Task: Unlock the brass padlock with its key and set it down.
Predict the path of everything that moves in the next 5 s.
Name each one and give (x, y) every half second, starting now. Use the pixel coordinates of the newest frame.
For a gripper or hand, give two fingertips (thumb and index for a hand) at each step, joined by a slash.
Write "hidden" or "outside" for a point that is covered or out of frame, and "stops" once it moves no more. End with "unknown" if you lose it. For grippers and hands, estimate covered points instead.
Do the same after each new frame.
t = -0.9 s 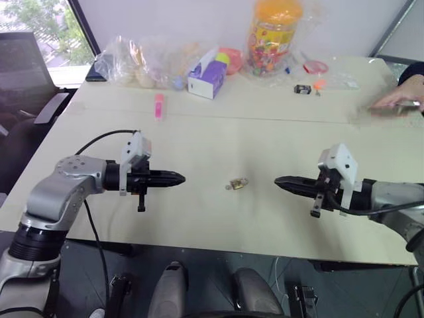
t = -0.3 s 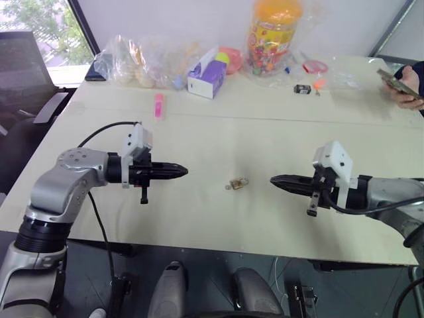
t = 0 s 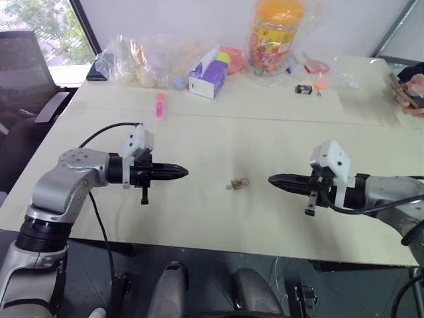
brass padlock: (238, 184) (238, 184) (238, 184) (237, 181) (243, 160) (244, 142) (240, 139) (239, 138) (240, 141) (241, 141) (240, 137)
small silver key: (229, 187) (229, 187) (229, 187) (226, 182) (232, 160) (233, 142) (228, 138) stops
smartphone: (404, 91) (415, 83) (417, 82) (415, 82) (412, 82) (411, 82) (411, 83) (411, 83) (411, 83) (410, 84) (406, 83)
left gripper: (188, 172)/(188, 174) (189, 170)/(189, 172) (193, 169)/(193, 171) (192, 170)/(192, 172) (198, 156)/(198, 158) (210, 134)/(215, 145) (220, 128)/(226, 143) (228, 134)/(229, 139) (230, 140)/(230, 142) (232, 139)/(232, 141) (229, 127)/(229, 129)
right gripper: (268, 178)/(268, 180) (264, 168)/(260, 181) (239, 170)/(236, 197) (236, 175)/(234, 189) (240, 156)/(239, 165) (242, 137)/(240, 148) (238, 132)/(237, 145) (237, 131)/(235, 144) (237, 134)/(235, 147) (238, 134)/(236, 147) (237, 130)/(235, 142)
human hand: (407, 91)/(392, 89) (419, 81)/(402, 86) (421, 81)/(403, 86) (419, 78)/(401, 84) (416, 77)/(398, 83) (414, 77)/(396, 83) (414, 77)/(396, 83) (414, 77)/(396, 83) (413, 77)/(396, 83) (411, 78)/(395, 84) (407, 77)/(392, 83)

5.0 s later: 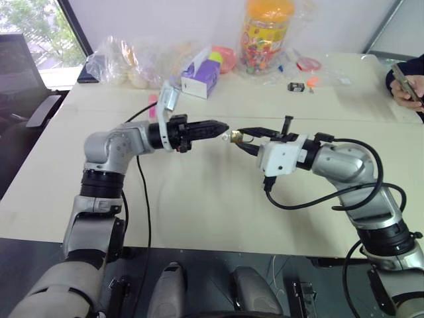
brass padlock: (240, 137) (240, 138) (240, 138) (233, 139) (232, 140) (233, 141) (233, 144) (233, 145) (233, 145) (235, 144) (259, 164)
small silver key: (227, 137) (226, 137) (227, 137) (220, 137) (219, 138) (220, 138) (219, 139) (219, 140) (220, 140) (223, 139) (249, 160)
left gripper: (229, 127)/(229, 129) (227, 134)/(235, 145) (237, 135)/(240, 139) (231, 137)/(234, 140) (230, 138)/(233, 141) (231, 138)/(234, 142) (231, 140)/(234, 145) (231, 141)/(234, 146) (232, 141)/(234, 146) (235, 140)/(237, 144) (259, 160)/(261, 164)
right gripper: (237, 130)/(235, 142) (237, 131)/(235, 144) (237, 131)/(235, 144) (243, 123)/(237, 159) (242, 129)/(240, 144) (240, 136)/(240, 138) (243, 141)/(243, 143) (249, 143)/(249, 145) (240, 143)/(240, 145) (249, 167)/(249, 169) (269, 164)/(269, 166)
human hand: (407, 77)/(392, 83) (409, 77)/(394, 84) (409, 77)/(394, 84) (410, 78)/(395, 85) (410, 78)/(395, 84) (409, 77)/(394, 84) (409, 76)/(394, 83) (407, 76)/(393, 83) (408, 77)/(393, 84) (413, 79)/(398, 87) (414, 79)/(400, 87)

